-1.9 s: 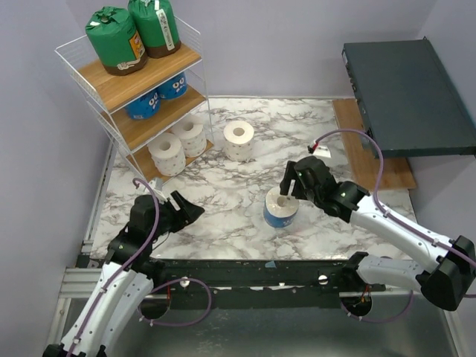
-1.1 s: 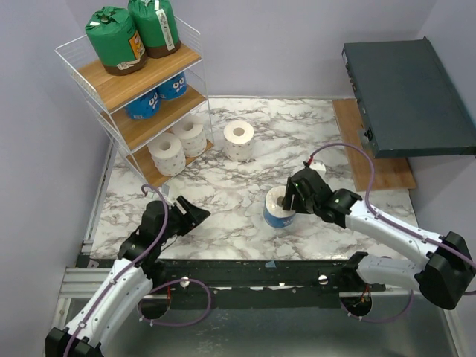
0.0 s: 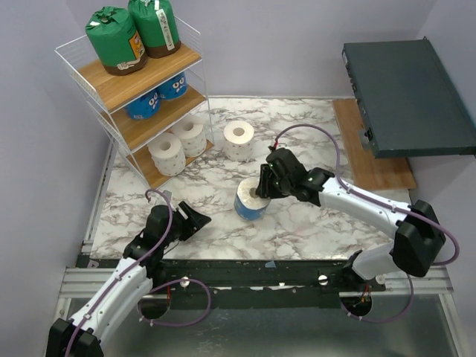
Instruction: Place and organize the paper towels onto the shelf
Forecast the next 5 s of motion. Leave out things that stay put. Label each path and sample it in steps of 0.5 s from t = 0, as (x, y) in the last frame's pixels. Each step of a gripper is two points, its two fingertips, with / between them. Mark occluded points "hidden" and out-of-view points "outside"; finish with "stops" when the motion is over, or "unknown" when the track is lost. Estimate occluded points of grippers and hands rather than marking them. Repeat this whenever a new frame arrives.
blue-wrapped paper roll: (251, 199) (246, 194) (239, 191) (239, 191) (239, 191) (239, 191) (237, 192) (237, 185) (209, 138) (192, 136) (193, 140)
robot's left gripper: (199, 226)/(209, 218) (198, 227)/(208, 219) (196, 228)/(206, 220) (196, 228)/(206, 220) (191, 224)/(201, 215) (191, 219)/(199, 209) (191, 219)/(200, 209) (191, 218)/(199, 208) (191, 218)/(199, 209) (189, 222)/(198, 212) (162, 210)/(173, 199)
robot's right gripper: (259, 191)/(269, 191) (250, 188)/(260, 187) (243, 184)/(253, 182) (241, 180)/(258, 178) (246, 180)/(264, 187) (244, 184)/(260, 193) (242, 189)/(254, 195) (242, 182)/(253, 186) (217, 137)/(228, 140) (197, 134)/(208, 137) (200, 139)/(211, 142)

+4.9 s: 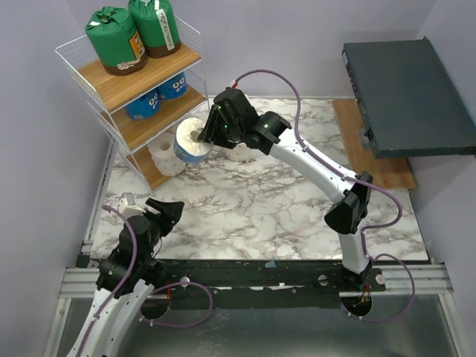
blue-wrapped paper roll: (193, 141) (193, 138) (230, 185) (239, 197) (237, 197) (237, 196) (237, 196) (237, 196) (237, 196) (237, 196) (233, 191)
robot's left gripper: (172, 213)/(182, 203) (139, 203)/(154, 189) (166, 193)/(185, 188) (196, 200)/(214, 201) (199, 196)/(220, 198) (229, 190)/(251, 200) (242, 189)/(261, 199) (235, 192)/(254, 202) (237, 194)/(253, 202) (236, 194)/(248, 201) (236, 196)/(243, 201)
robot's right gripper: (199, 140)/(210, 143) (200, 137)/(211, 140) (238, 183)/(249, 183) (243, 194)/(252, 196) (241, 187)/(260, 193) (278, 200)/(300, 205) (283, 205)/(303, 210) stops

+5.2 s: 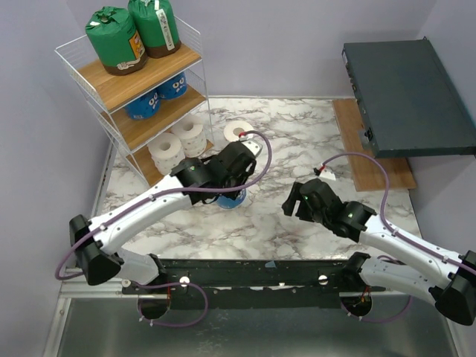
blue-wrapped paper roll: (231, 188) (200, 159) (166, 133) (147, 123) (139, 122) (134, 120) stops
robot's left gripper: (229, 183)/(236, 188) (195, 157)/(204, 163) (172, 133)/(181, 138) (156, 124)/(166, 129) (148, 121)/(158, 125) (144, 119)/(154, 123) (138, 116)/(154, 122) (128, 114)/(148, 120) (158, 123)/(162, 125) (161, 132)/(161, 132) (153, 131)/(153, 131)

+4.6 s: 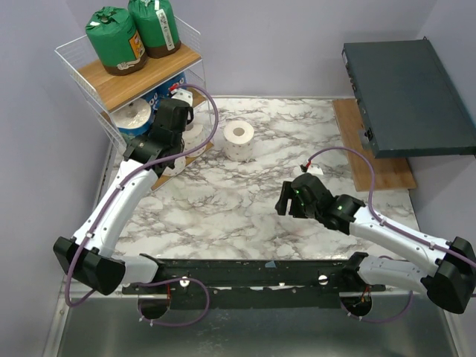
robot's left gripper: (158, 132)/(158, 132) (152, 132)/(152, 132) (147, 136)/(147, 136) (145, 136)/(146, 136) (142, 136)/(142, 136) (151, 144)/(155, 144) (147, 161)/(172, 161) (113, 172)/(143, 161) (107, 158)/(130, 144) (112, 154)/(133, 141) (131, 165)/(150, 154)
robot's right gripper: (277, 206)/(297, 208) (277, 206)/(297, 208) (277, 206)/(297, 208) (277, 206)/(297, 208) (277, 206)/(297, 207) (277, 206)/(297, 208) (263, 181)/(283, 183) (233, 135)/(254, 134) (226, 115)/(245, 114) (211, 93)/(226, 89) (202, 88)/(215, 83)

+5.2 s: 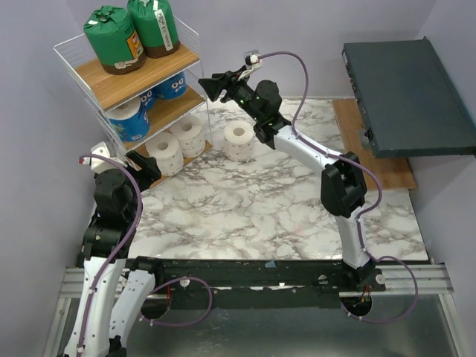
blue-wrapped paper roll: (127, 119) (127, 119) (127, 119) (127, 119) (130, 118) (142, 119) (159, 121) (175, 125) (182, 127) (184, 125) (184, 123)
wire and wood shelf rack: (142, 109) (142, 109) (142, 109) (143, 109) (149, 108) (165, 106) (184, 107) (203, 108) (212, 109) stops
green pack with orange label: (115, 40) (115, 40) (115, 40) (116, 40) (124, 40) (143, 41) (166, 43) (187, 47) (196, 49) (200, 48) (201, 46)
green pack with white stripe: (154, 27) (154, 27) (154, 27) (157, 27) (167, 29) (187, 33) (210, 37) (232, 43) (242, 46) (245, 46) (247, 45)
blue roll with cartoon eyes: (137, 92) (137, 92) (137, 92) (139, 92) (145, 93) (161, 93) (180, 96) (198, 100) (207, 102) (209, 101) (210, 100)
blue roll with cartoon eyes: (168, 80) (168, 80) (168, 80) (170, 82) (177, 84) (194, 87) (213, 92) (231, 98) (240, 101) (242, 101) (244, 100)
white dotted paper roll: (165, 155) (165, 155) (165, 155) (165, 155) (168, 155) (178, 157) (191, 160) (205, 164) (211, 166) stops
white dotted paper roll: (187, 136) (187, 136) (187, 136) (189, 137) (194, 141) (206, 145) (221, 150) (235, 156) (242, 159) stops
white dotted paper roll: (239, 141) (239, 141) (239, 141) (239, 141) (239, 141) (241, 141) (250, 140) (263, 139) (270, 139) stops
robot's left gripper: (133, 168)/(153, 157) (141, 176)/(160, 166) (144, 179)/(162, 169) (145, 180)/(163, 170) (145, 180)/(164, 170) (136, 179)/(157, 168) (133, 176)/(155, 164) (143, 169)/(163, 162) (161, 167)/(176, 163) (165, 163)/(175, 160) (168, 154)/(176, 151)
robot's right gripper: (199, 81)/(211, 76) (195, 75)/(205, 71) (194, 78)/(199, 76) (198, 77)/(199, 77) (207, 83)/(207, 83) (222, 89)/(222, 89) (243, 96)/(243, 96) (261, 104)/(262, 104) (270, 108)/(271, 108) stops

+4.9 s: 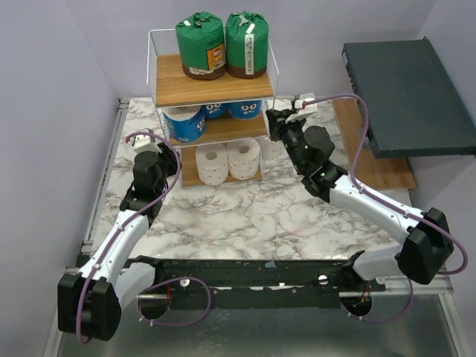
robot's left gripper: (168, 154)/(176, 151) (159, 158)/(173, 151) (160, 172)/(173, 165) (167, 185)/(180, 178) (174, 181)/(186, 174) (170, 171)/(180, 165) (176, 166)/(176, 166) (178, 170)/(178, 169) stops
robot's right gripper: (270, 109)/(271, 109) (269, 113)/(281, 111) (286, 147)/(299, 145) (251, 195)/(259, 191) (239, 193)/(245, 191) (236, 181)/(241, 179) (237, 183)/(242, 181) (235, 180)/(238, 179) (235, 174)/(238, 174) (238, 166)/(241, 165) (236, 160)/(238, 159)

